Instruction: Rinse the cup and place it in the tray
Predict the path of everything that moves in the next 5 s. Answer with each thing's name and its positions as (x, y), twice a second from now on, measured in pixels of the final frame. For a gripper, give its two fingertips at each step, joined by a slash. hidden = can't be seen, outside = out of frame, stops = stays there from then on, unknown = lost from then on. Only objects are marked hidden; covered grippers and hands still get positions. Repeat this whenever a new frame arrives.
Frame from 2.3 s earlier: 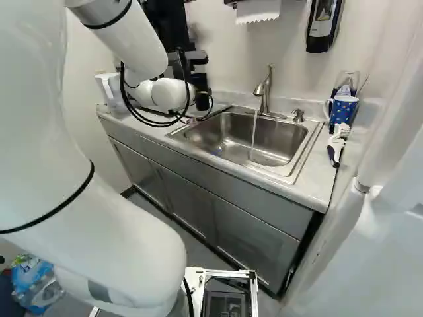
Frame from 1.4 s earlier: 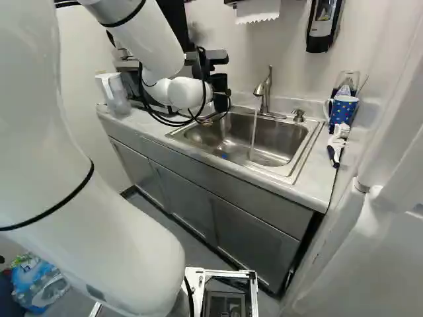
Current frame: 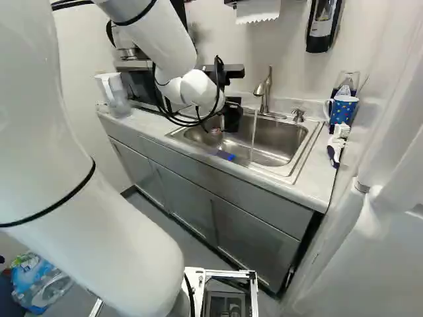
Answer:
dark blue plastic cup: (232, 114) (237, 119) (242, 124) (247, 128) (250, 131) stops
black robot gripper: (226, 109)/(243, 111) (231, 113)/(248, 116) (236, 118)/(253, 120) (241, 122)/(258, 125) (243, 126)/(261, 129) stops

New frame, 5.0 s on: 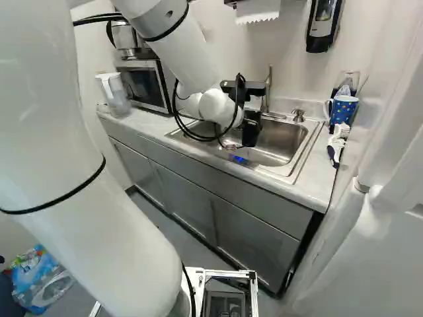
dark blue plastic cup: (251, 128) (251, 128) (251, 128) (251, 128) (251, 128) (251, 128) (249, 128) (240, 122) (233, 113) (231, 107) (231, 101)
black robot gripper: (244, 124)/(261, 126) (244, 124)/(261, 126) (244, 124)/(261, 126) (244, 124)/(261, 126) (244, 124)/(261, 126) (244, 124)/(261, 126) (242, 124)/(259, 127) (233, 119)/(249, 122) (227, 109)/(243, 111) (225, 101)/(242, 103) (225, 95)/(241, 97)

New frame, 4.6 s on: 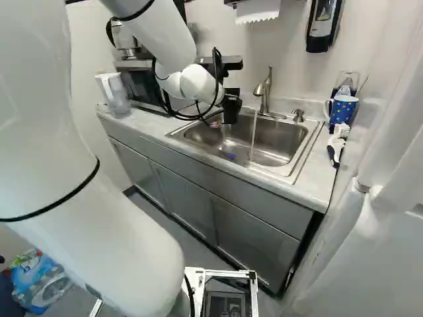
dark blue plastic cup: (231, 106) (231, 100) (231, 93) (231, 93) (231, 92) (231, 91) (233, 89) (233, 87) stops
black robot gripper: (225, 100)/(242, 102) (225, 94)/(241, 96) (224, 88)/(241, 89) (225, 87)/(241, 92) (226, 87)/(240, 95) (227, 86)/(238, 98) (232, 82)/(236, 99) (235, 79)/(233, 98) (237, 79)/(230, 96) (238, 79)/(228, 94) (239, 80)/(226, 93)

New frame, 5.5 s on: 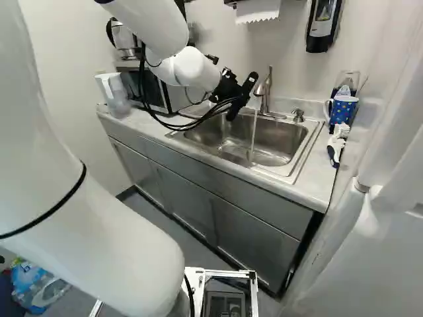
dark blue plastic cup: (231, 85) (232, 85) (233, 85) (233, 86) (233, 88) (232, 90) (231, 92) (231, 92) (231, 92) (228, 92) (220, 89)
black robot gripper: (239, 81)/(224, 91) (239, 79)/(227, 94) (237, 79)/(229, 96) (236, 79)/(231, 97) (233, 81)/(235, 99) (229, 84)/(238, 99) (226, 87)/(240, 97) (224, 87)/(241, 93) (224, 87)/(241, 90) (222, 87)/(238, 88) (214, 83)/(230, 85)

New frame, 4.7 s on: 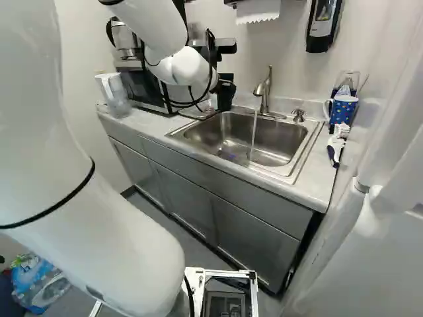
dark blue plastic cup: (225, 92) (216, 87) (211, 85) (206, 84) (205, 87) (205, 92) (205, 98) stops
black robot gripper: (219, 86)/(235, 88) (211, 81)/(227, 83) (206, 80)/(222, 82) (201, 79)/(217, 81) (200, 83)/(215, 85) (200, 88)/(215, 90) (200, 93)/(215, 95) (199, 91)/(217, 93) (199, 86)/(218, 88) (198, 81)/(219, 84) (197, 75)/(219, 77)

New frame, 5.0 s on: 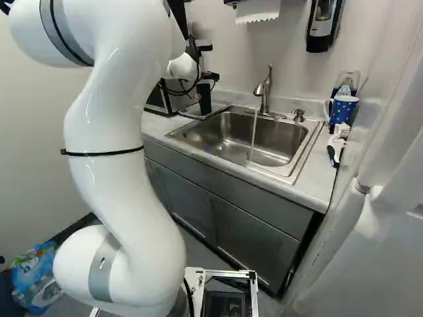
black robot gripper: (197, 75)/(219, 77) (201, 67)/(223, 69) (208, 61)/(229, 63) (217, 56)/(239, 58) (226, 50)/(249, 52) (237, 45)/(260, 48) (248, 45)/(272, 48) (252, 48)/(275, 50) (253, 53)/(275, 55) stops

